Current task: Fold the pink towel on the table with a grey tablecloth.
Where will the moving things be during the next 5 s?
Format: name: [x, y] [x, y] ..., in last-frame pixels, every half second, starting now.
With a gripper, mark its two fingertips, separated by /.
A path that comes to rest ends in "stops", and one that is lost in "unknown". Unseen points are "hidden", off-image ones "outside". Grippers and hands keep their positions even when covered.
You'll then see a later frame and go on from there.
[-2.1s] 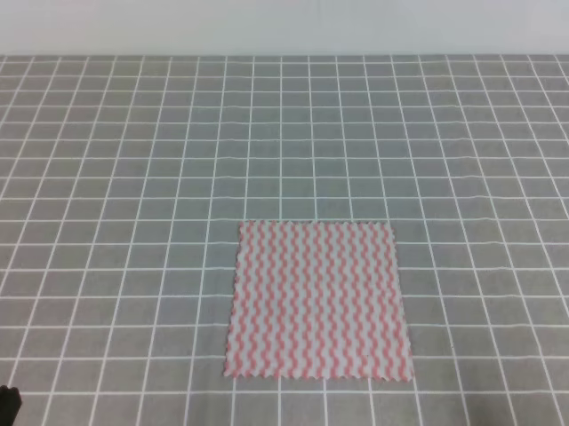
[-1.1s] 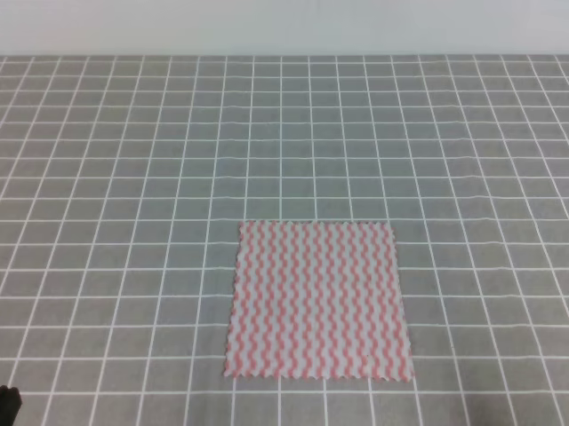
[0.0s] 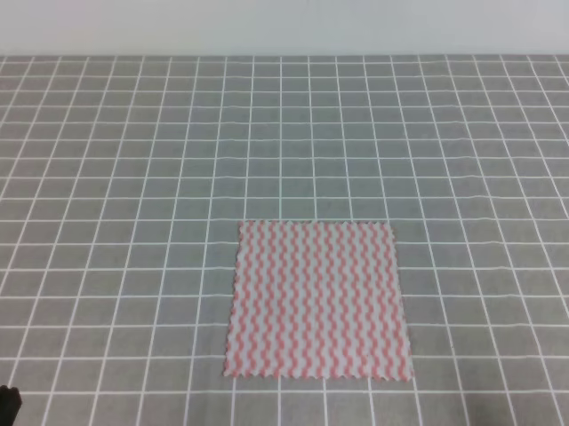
left gripper: [16, 391]/[7, 424] [15, 391]/[6, 424] [10, 381]/[0, 422] [10, 371]/[0, 417] outside [36, 367]/[16, 424] [102, 330]/[90, 395] [188, 303]/[182, 352] [235, 299]/[229, 346] [240, 304]/[233, 351] [243, 307]/[235, 355]
right gripper: outside outside outside outside outside outside [561, 323]/[567, 339] [484, 320]/[483, 340] [428, 338]/[430, 361] [400, 355]/[405, 382] [384, 338]/[390, 371]

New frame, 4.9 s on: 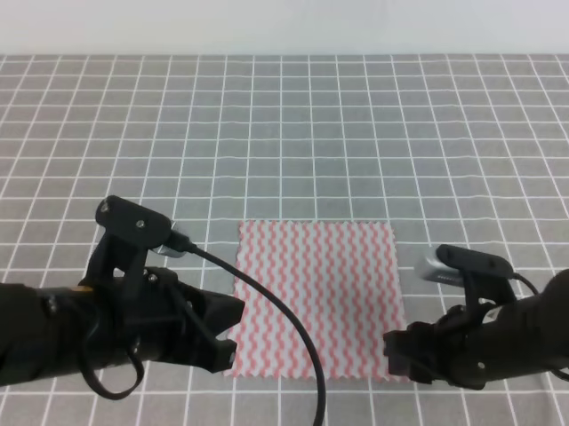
pink zigzag towel: [318, 301] [318, 301] [318, 301] [318, 301] [317, 300] [311, 294] [310, 289] [310, 283] stops
left gripper: [243, 307]/[235, 355] [243, 307]/[235, 357] [243, 307]/[235, 357] [243, 307]/[235, 357] [246, 309]/[234, 364] [257, 321]/[230, 396] [266, 333]/[237, 404] [275, 346]/[247, 406] [260, 368]/[238, 422] [251, 357]/[234, 409] [250, 361]/[232, 413]
right gripper: [385, 337]/[390, 371] [381, 339]/[389, 374] [380, 335]/[389, 371] [380, 340]/[394, 371] [377, 334]/[394, 362] [361, 291]/[375, 315] [351, 268]/[366, 291] [342, 251]/[359, 272] [350, 244]/[366, 267] [349, 248]/[365, 271] [348, 251]/[365, 274]

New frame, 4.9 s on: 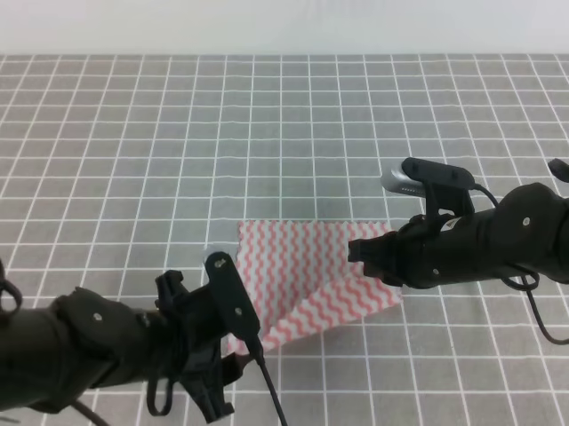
pink zigzag towel: [309, 281] [309, 282] [309, 282] [309, 282] [310, 281] [314, 276] [316, 270] [317, 264] [317, 260] stops
left gripper: [249, 359]/[231, 412] [253, 368]/[233, 420] [250, 365]/[230, 418] [250, 370]/[230, 424] [249, 355]/[233, 413] [248, 321]/[244, 382] [256, 288]/[263, 346] [261, 262]/[276, 310] [256, 248]/[271, 294] [262, 246]/[276, 290] [260, 244]/[275, 287]
right gripper: [349, 249]/[365, 272] [348, 255]/[365, 278] [348, 256]/[365, 280] [348, 256]/[365, 280] [348, 256]/[366, 279] [348, 254]/[366, 277] [357, 243]/[374, 266] [366, 226]/[382, 249] [360, 218]/[376, 243] [363, 207]/[379, 234] [367, 205]/[382, 233]

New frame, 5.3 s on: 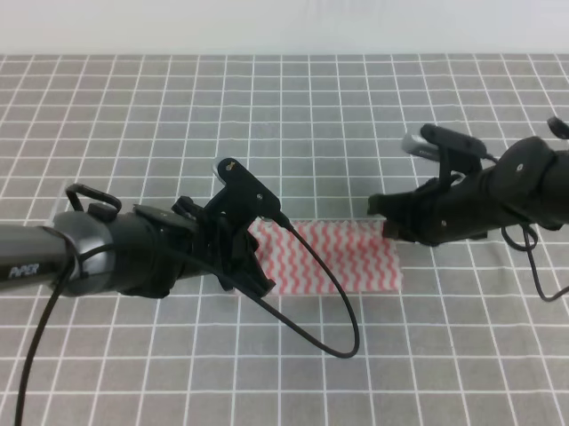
left gripper: [258, 243]/[273, 286] [256, 242]/[271, 285] [253, 241]/[269, 284] [254, 237]/[265, 275] [264, 209]/[275, 246] [285, 203]/[297, 242] [289, 210]/[304, 249] [280, 209]/[298, 248] [275, 209]/[294, 248] [271, 196]/[293, 236] [269, 206]/[280, 236]
right gripper: [369, 204]/[384, 233] [368, 209]/[384, 238] [368, 209]/[384, 239] [367, 211]/[383, 240] [367, 210]/[383, 238] [367, 209]/[383, 237] [368, 207]/[383, 235] [368, 202]/[383, 231] [370, 193]/[384, 220] [357, 190]/[368, 219] [343, 199]/[353, 232]

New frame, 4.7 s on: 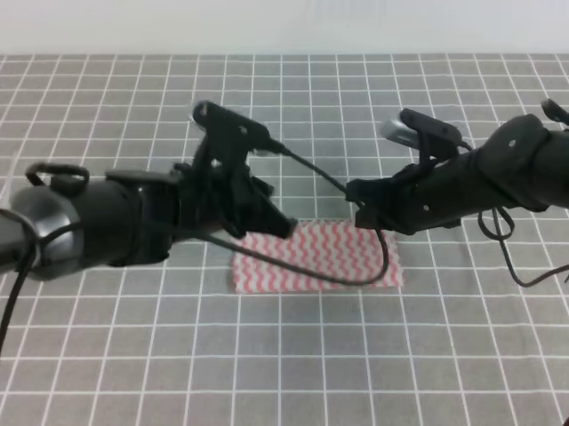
left gripper: [271, 189]/[294, 227] [268, 217]/[271, 241] [265, 243]/[260, 258] [265, 252]/[262, 265] [270, 240]/[267, 252] [267, 263]/[263, 274] [263, 257]/[260, 268] [257, 241]/[254, 253] [262, 214]/[259, 227] [265, 224]/[262, 236] [266, 228]/[263, 240]
right gripper: [347, 191]/[357, 223] [341, 204]/[350, 239] [347, 212]/[359, 249] [358, 210]/[371, 247] [363, 198]/[373, 235] [334, 238]/[348, 273] [332, 239]/[346, 274] [338, 230]/[353, 267] [351, 213]/[365, 249] [360, 204]/[369, 243] [362, 201]/[370, 239]

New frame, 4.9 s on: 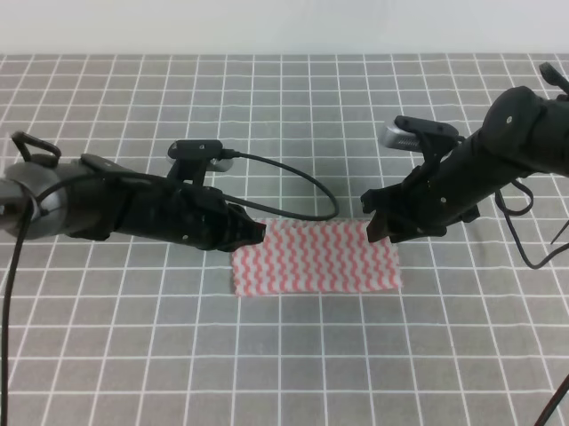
pink zigzag towel: [317, 257] [317, 257] [317, 257] [317, 257] [317, 257] [317, 257] [317, 257] [317, 256] [316, 254] [303, 254] [296, 255]
left gripper: [266, 227]/[262, 240] [268, 229]/[264, 242] [269, 236]/[265, 251] [269, 236]/[266, 251] [269, 236]/[266, 251] [269, 236]/[266, 251] [269, 236]/[266, 251] [269, 236]/[266, 251] [269, 236]/[266, 251] [269, 237]/[265, 252] [262, 223]/[259, 237]
right gripper: [362, 201]/[370, 239] [362, 201]/[370, 239] [363, 202]/[370, 241] [374, 202]/[383, 241] [375, 202]/[385, 242] [373, 208]/[382, 250] [369, 211]/[379, 255] [370, 215]/[384, 260] [363, 194]/[373, 240] [340, 189]/[346, 234] [326, 187]/[330, 231]

